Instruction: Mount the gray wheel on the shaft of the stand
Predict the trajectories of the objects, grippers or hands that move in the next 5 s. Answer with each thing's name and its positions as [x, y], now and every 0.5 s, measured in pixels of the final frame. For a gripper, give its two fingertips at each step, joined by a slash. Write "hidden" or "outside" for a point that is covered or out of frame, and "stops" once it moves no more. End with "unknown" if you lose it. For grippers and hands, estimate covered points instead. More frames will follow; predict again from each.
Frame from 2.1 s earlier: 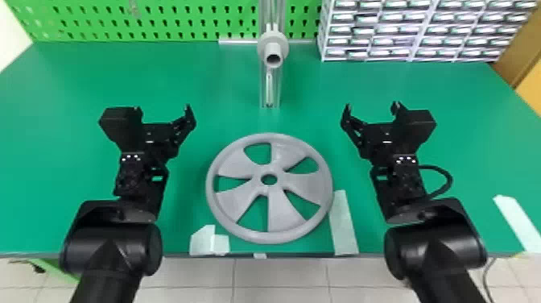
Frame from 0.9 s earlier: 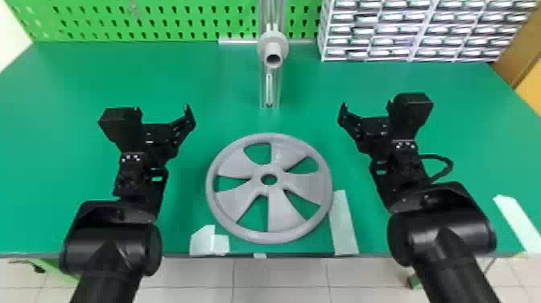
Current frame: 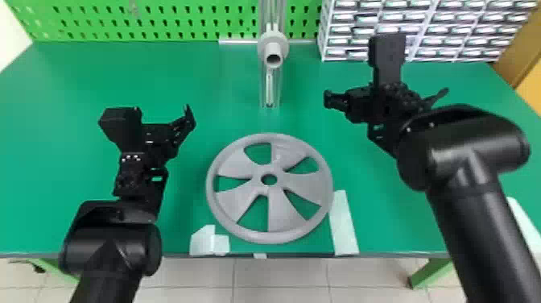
robot's right gripper: [331, 89]/[371, 83] [325, 92]/[364, 82] [313, 100]/[348, 89] [305, 110]/[337, 98] [302, 118]/[334, 104] [296, 124]/[327, 110] [297, 135]/[328, 122] [305, 142]/[336, 130] [310, 147]/[341, 136] [309, 145]/[340, 132] [304, 147]/[334, 134]

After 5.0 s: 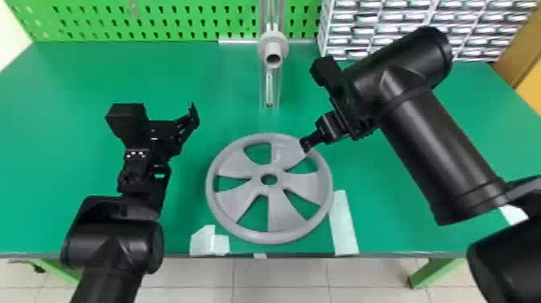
robot's left gripper: [144, 101]/[190, 101] [144, 100]/[191, 100] [143, 99]/[190, 99] [143, 98]/[190, 99] [144, 98]/[191, 99] [144, 97]/[191, 98] [141, 96]/[189, 97] [138, 93]/[187, 95] [134, 91]/[184, 92] stops
robot's right gripper: [304, 147]/[334, 134] [302, 153]/[332, 140] [302, 159]/[331, 146] [304, 163]/[333, 150] [303, 164]/[333, 151] [304, 167]/[333, 154] [307, 167]/[329, 158] [312, 168]/[332, 161] [316, 167]/[330, 162] [316, 164]/[331, 159] [323, 162]/[338, 157]

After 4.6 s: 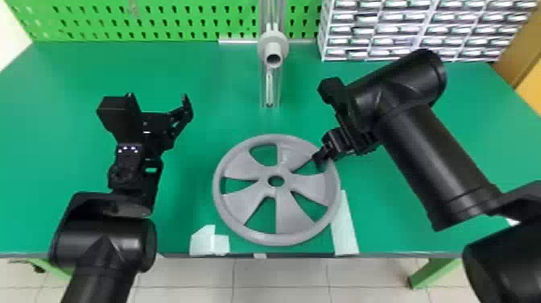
gray spoked wheel: [276, 189] [277, 187] [278, 183] [283, 182] [286, 181] [282, 174] [279, 168] [276, 163] [275, 160] [275, 158] [273, 152]
robot's left gripper: [134, 91]/[184, 93] [134, 91]/[184, 93] [133, 91]/[183, 93] [133, 90]/[183, 93] [133, 90]/[183, 93] [134, 90]/[184, 93] [132, 91]/[182, 93] [131, 92]/[180, 93] [121, 93]/[172, 93] stops
robot's right gripper: [317, 162]/[332, 157] [324, 163]/[339, 158] [324, 164]/[339, 159] [330, 163]/[335, 161] [332, 159]/[336, 158] [329, 152]/[333, 151] [327, 144]/[331, 143] [322, 140]/[326, 138] [322, 136]/[326, 135] [326, 134]/[331, 133] [327, 127]/[332, 125]

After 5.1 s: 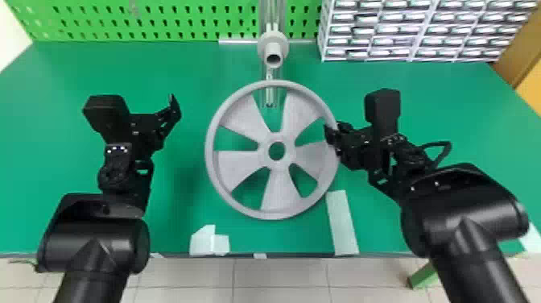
gray spoked wheel: [272, 150] [272, 136] [273, 126] [276, 114] [278, 102] [279, 92] [272, 90] [267, 87] [263, 82] [260, 77] [260, 76]
robot's left gripper: [119, 94]/[170, 93] [119, 97]/[169, 95] [114, 101]/[166, 98] [117, 115]/[170, 111] [124, 129]/[179, 125] [140, 140]/[192, 136] [157, 143]/[207, 142] [172, 140]/[221, 141] [181, 130]/[228, 131] [190, 122]/[233, 121] [186, 114]/[225, 111]
robot's right gripper: [328, 124]/[332, 122] [332, 110]/[337, 109] [337, 101]/[342, 99] [341, 92]/[347, 90] [349, 82]/[355, 80] [353, 76]/[359, 75] [346, 78]/[352, 77] [342, 77]/[349, 77] [341, 73]/[347, 72] stops

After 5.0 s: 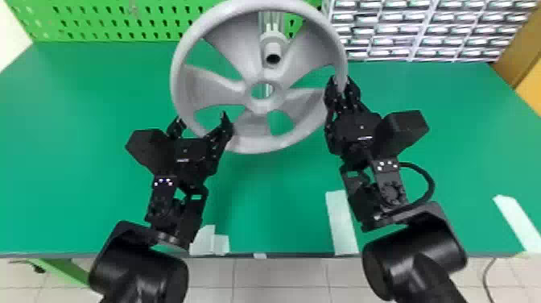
gray spoked wheel: [260, 76] [261, 74] [260, 74] [261, 72] [266, 68] [269, 63] [271, 56] [273, 50] [273, 47] stops
robot's left gripper: [186, 114]/[225, 111] [186, 112]/[212, 108] [191, 100]/[210, 97] [194, 90]/[209, 88] [199, 82]/[213, 80] [200, 75]/[214, 74] [196, 66]/[210, 65] [195, 59]/[209, 57] [194, 55]/[208, 53] stops
robot's right gripper: [338, 71]/[344, 71] [340, 71]/[346, 71] [337, 72]/[343, 72] [340, 71]/[347, 71] [345, 68]/[351, 68] [346, 65]/[352, 65] [350, 62]/[356, 62] [354, 59]/[361, 59] [352, 58]/[359, 58] [351, 54]/[357, 54] [352, 53]/[358, 53]

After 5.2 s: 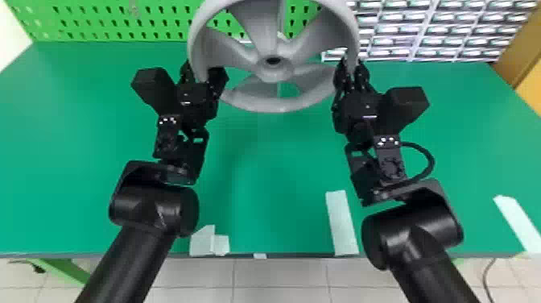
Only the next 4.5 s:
robot's right gripper: [352, 53]/[358, 53] [350, 55]/[356, 55] [351, 51]/[357, 51] [350, 50]/[356, 50] [346, 55]/[353, 55] [346, 55]/[352, 55] [348, 55]/[354, 54] [347, 56]/[353, 56] stops

